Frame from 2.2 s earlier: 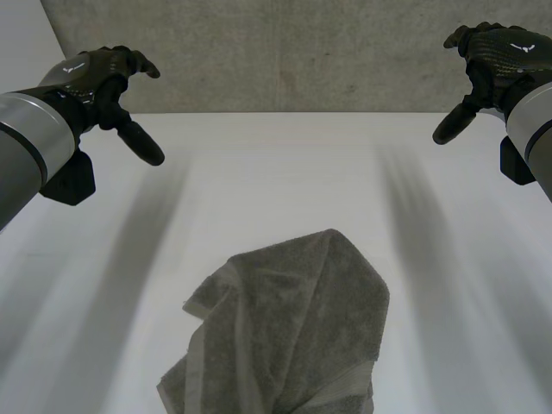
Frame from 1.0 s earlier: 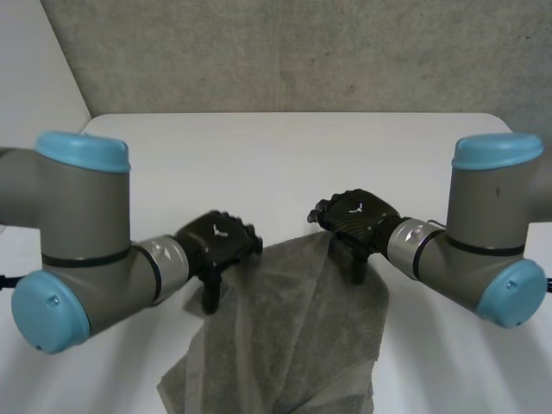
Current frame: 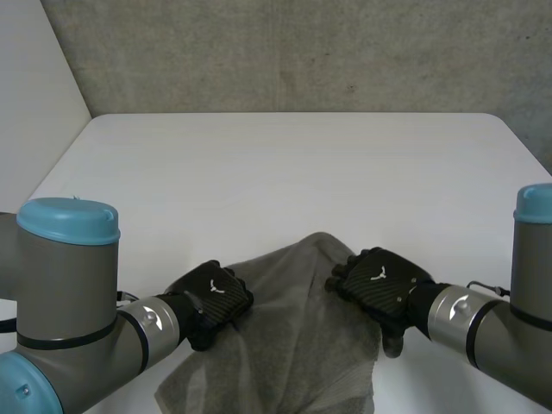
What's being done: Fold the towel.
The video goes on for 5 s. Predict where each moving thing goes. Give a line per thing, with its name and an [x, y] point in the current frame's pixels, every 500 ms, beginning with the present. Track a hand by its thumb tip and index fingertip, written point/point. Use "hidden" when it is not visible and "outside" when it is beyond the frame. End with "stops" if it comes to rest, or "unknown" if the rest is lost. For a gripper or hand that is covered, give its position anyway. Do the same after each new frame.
gray towel: [279, 333] [273, 330] [265, 272] [272, 97] [279, 223] [291, 270] [295, 275] stops
left robot hand: [205, 344]/[242, 310] [208, 315]/[232, 289] [189, 237]/[206, 217] [153, 83]/[165, 70] [173, 171]/[188, 154] [169, 187]/[180, 140] [165, 236]/[186, 169] [164, 305]/[203, 237] [163, 359]/[217, 291] [163, 354]/[214, 289] [158, 337]/[197, 286]
right robot hand: [392, 354]/[329, 286] [361, 380]/[314, 338] [375, 286]/[339, 258] [431, 56]/[414, 45] [387, 149]/[371, 134] [395, 180]/[366, 131] [382, 237]/[343, 173] [352, 296]/[311, 248] [327, 341]/[288, 307] [338, 319]/[311, 293] [393, 278]/[370, 252]

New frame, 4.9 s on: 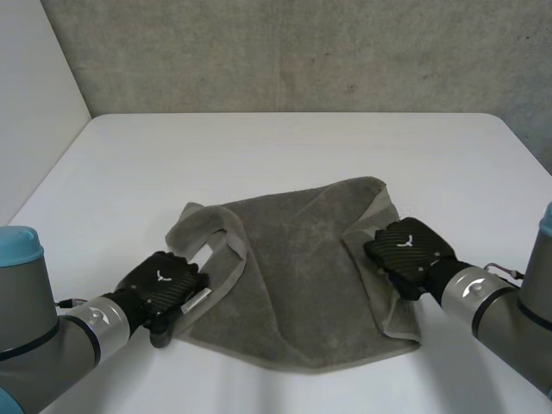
gray towel: [295, 275] [292, 275] [299, 226] [306, 177] [300, 108] [278, 202] [273, 204] stops
left robot hand: [159, 344]/[201, 288] [156, 309]/[179, 277] [147, 218]/[161, 192] [137, 128]/[143, 107] [128, 104]/[129, 80] [135, 236]/[148, 214] [122, 235]/[121, 195] [154, 254]/[170, 217] [139, 298]/[160, 268] [124, 271]/[143, 248] [122, 265]/[140, 244]
right robot hand: [391, 278]/[367, 252] [403, 279]/[381, 254] [430, 169]/[411, 145] [457, 59]/[442, 36] [446, 76]/[435, 56] [426, 208]/[412, 189] [425, 213]/[411, 193] [424, 216]/[410, 196] [420, 222]/[406, 202] [414, 226]/[400, 206] [411, 229]/[397, 209]

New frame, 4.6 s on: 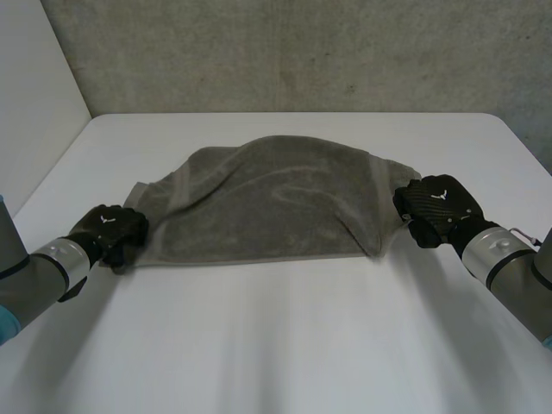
gray towel: [271, 204] [271, 204] [271, 204] [271, 204] [278, 200] [291, 201] [296, 183] [289, 100] [287, 106] [288, 170] [289, 208]
left robot hand: [121, 266]/[140, 244] [122, 265]/[140, 244] [124, 264]/[140, 245] [126, 263]/[140, 245] [123, 245]/[135, 226] [115, 202]/[127, 182] [91, 104]/[104, 83] [108, 69]/[117, 50] [120, 85]/[128, 67] [129, 135]/[138, 118] [138, 168]/[147, 150]
right robot hand: [412, 227]/[398, 207] [411, 229]/[397, 210] [410, 232]/[395, 212] [409, 235]/[393, 215] [430, 220]/[417, 201] [480, 176]/[468, 159] [508, 81]/[494, 61] [471, 64]/[456, 41] [457, 87]/[443, 65] [458, 136]/[445, 119] [455, 167]/[443, 150]

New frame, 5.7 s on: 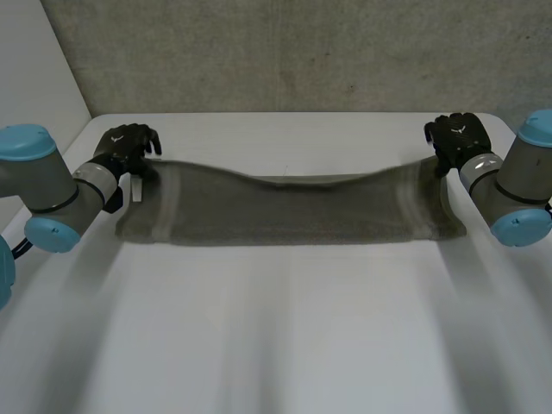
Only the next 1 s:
left robot hand: [154, 179]/[160, 154] [158, 209]/[164, 163] [162, 239]/[168, 173]
right robot hand: [440, 173]/[430, 143] [442, 209]/[423, 164] [444, 246]/[417, 185]

